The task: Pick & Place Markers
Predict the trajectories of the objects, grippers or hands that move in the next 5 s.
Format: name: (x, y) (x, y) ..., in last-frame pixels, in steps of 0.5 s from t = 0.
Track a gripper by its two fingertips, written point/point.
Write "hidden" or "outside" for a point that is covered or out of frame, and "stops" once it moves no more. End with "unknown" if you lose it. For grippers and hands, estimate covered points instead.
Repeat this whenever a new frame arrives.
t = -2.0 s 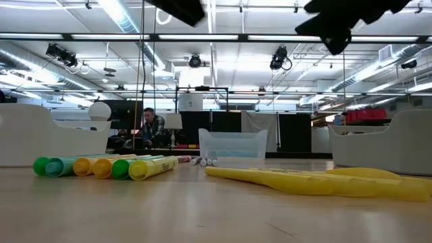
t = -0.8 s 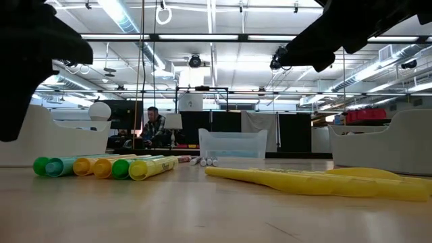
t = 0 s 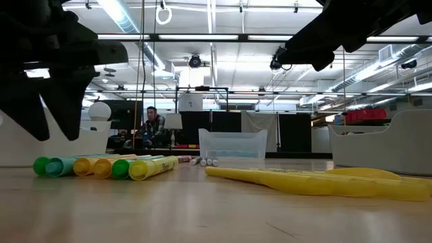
green highlighter: (74, 163) (74, 163) (71, 163) (66, 163) (64, 163) (61, 163) (95, 114) (148, 80) (200, 67) (253, 53) (269, 68)
teal highlighter: (84, 164) (84, 164) (88, 164) (88, 164) (89, 164) (92, 164) stops
robot's left gripper: (47, 138)/(74, 138) (51, 146)/(78, 145) (44, 158)/(71, 159) (48, 162)/(66, 162) (49, 168)/(66, 169) (51, 176)/(61, 177) (57, 119)/(66, 121) (173, 74)/(179, 73) (257, 50)/(263, 47) (259, 48)/(275, 41) (185, 81)/(204, 85)
robot's right gripper: (287, 49)/(280, 61) (287, 49)/(280, 61) (287, 49)/(280, 61) (287, 49)/(280, 61) (287, 49)/(280, 61) (287, 49)/(280, 61) (286, 50)/(279, 61) (276, 74)/(271, 83) (270, 24)/(261, 49) (267, 24)/(264, 30) (263, 60)/(263, 63)

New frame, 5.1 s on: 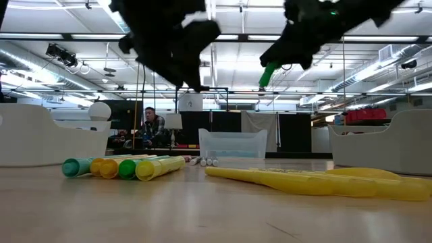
green highlighter: (269, 72) (234, 97) (238, 137) (238, 143) (237, 150) (236, 155) stops
robot's left gripper: (182, 87)/(199, 92) (196, 107)/(206, 108) (203, 92)/(210, 93) (203, 91)/(210, 93) (203, 91)/(210, 92) (195, 94)/(202, 96) (130, 85)/(137, 87) (177, 114)/(182, 118) (171, 148)/(179, 150) (164, 160)/(177, 162) (166, 163)/(168, 163)
robot's right gripper: (260, 62)/(261, 64) (226, 97)/(227, 96) (236, 143)/(237, 142) (239, 145)/(240, 144) (239, 146)/(242, 144) (234, 120)/(236, 120) (252, 67)/(252, 68) (305, 63)/(305, 63) (305, 65)/(305, 66) (301, 65)/(301, 66) (301, 65)/(301, 66)

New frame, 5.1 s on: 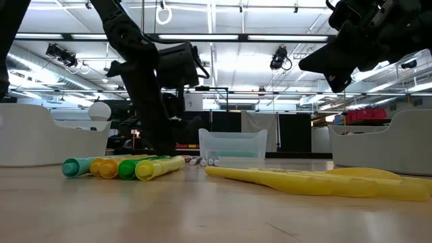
white marker with red cap: (171, 159) (169, 122) hidden hidden hidden hidden hidden hidden hidden hidden hidden
robot's left gripper: (165, 162)/(167, 163) (172, 121)/(174, 121) (101, 74)/(103, 72) (38, 124)/(41, 124) (42, 140)/(46, 140) (35, 142)/(40, 143) (14, 150)/(27, 155) (46, 110)/(58, 115) (165, 71)/(173, 67) (209, 95)/(218, 90) (219, 116)/(230, 113)
robot's right gripper: (301, 65)/(301, 66) (301, 66)/(301, 66) (301, 65)/(301, 66) (298, 68)/(298, 68) (298, 68)/(298, 69) (298, 69)/(298, 69) (298, 70)/(298, 71) (298, 70)/(298, 70) (299, 71)/(298, 71) (301, 79)/(301, 79) (317, 77)/(304, 88)

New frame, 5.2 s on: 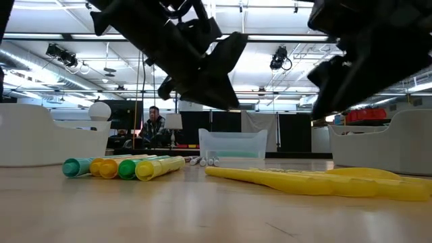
slim yellow highlighter: (365, 177) (365, 177) (365, 177) (365, 177) (364, 176) (361, 175) (349, 153) (356, 76) (410, 111) hidden hidden
robot's left gripper: (227, 108)/(237, 105) (233, 103)/(243, 101) (234, 100)/(245, 95) (234, 97)/(245, 91) stops
robot's right gripper: (337, 112)/(316, 119) (339, 150)/(318, 148) (339, 162)/(321, 159) (335, 171)/(319, 166) (339, 180)/(328, 174) (333, 186)/(325, 181) (321, 166)/(320, 166) (332, 65)/(332, 66) (396, 119)/(398, 119) (382, 148)/(383, 148) (371, 154)/(377, 154)

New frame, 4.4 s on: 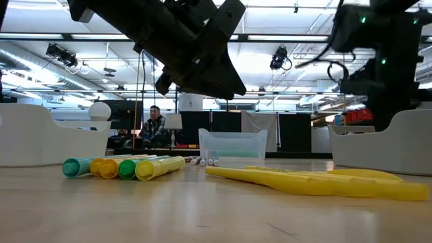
white marker with dark red cap: (179, 160) (179, 160) (179, 160) (179, 160) (179, 160) (179, 160) (178, 159) (162, 142) (122, 102) (99, 78) hidden
white marker: (211, 161) (211, 161) (211, 161) (211, 161) (211, 161) (211, 161) (212, 161) (220, 161) (237, 162) (252, 162) (263, 162)
white marker: (217, 161) (217, 161) (217, 161) (217, 161) (217, 161) (217, 161) (219, 162) (229, 162) (248, 162) (262, 163) (270, 163)
robot's left gripper: (232, 96)/(243, 91) (232, 96)/(243, 91) (232, 96)/(243, 91) (225, 76)/(234, 72) (179, 99)/(188, 98) (174, 149)/(187, 150) (176, 162)/(183, 163) (156, 155)/(157, 156) (145, 77)/(147, 77) (39, 95)/(42, 95) (3, 129)/(7, 130)
robot's right gripper: (383, 142)/(384, 142) (375, 156)/(379, 156) (351, 113)/(359, 117) outside/(295, 12) (274, 39)/(271, 51) (279, 34)/(275, 46) (281, 39)/(277, 51) (282, 40)/(278, 52) (267, 100)/(270, 105) (277, 141)/(277, 141) (283, 165)/(283, 165)

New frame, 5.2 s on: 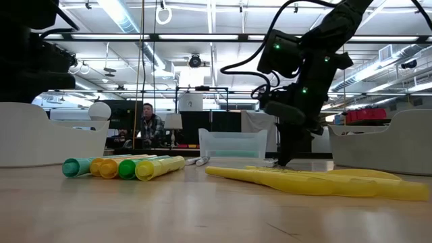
white marker: (267, 162) (251, 162) (236, 161) (220, 161) (211, 161) stops
white marker: (273, 163) (258, 162) (244, 161) (227, 161) (216, 161) stops
white plastic caddy: (47, 136) (51, 136) (55, 136) (55, 136) (55, 136) (52, 136) (43, 136) stops
robot's left gripper: (9, 129)/(16, 130) (21, 127)/(38, 130) (72, 123)/(87, 121) (96, 116)/(110, 111) (118, 104)/(131, 98) (120, 135)/(126, 135) (88, 139)/(90, 139) (140, 83)/(141, 83) (170, 75)/(171, 74) (142, 121)/(151, 119) (109, 155)/(126, 153)
robot's right gripper: (280, 166)/(280, 166) (272, 164)/(272, 164) (258, 166)/(258, 166) (237, 158)/(237, 158) (221, 127)/(221, 127) (232, 73)/(232, 73) (237, 72)/(237, 72) (252, 13)/(252, 13) outside outside outside

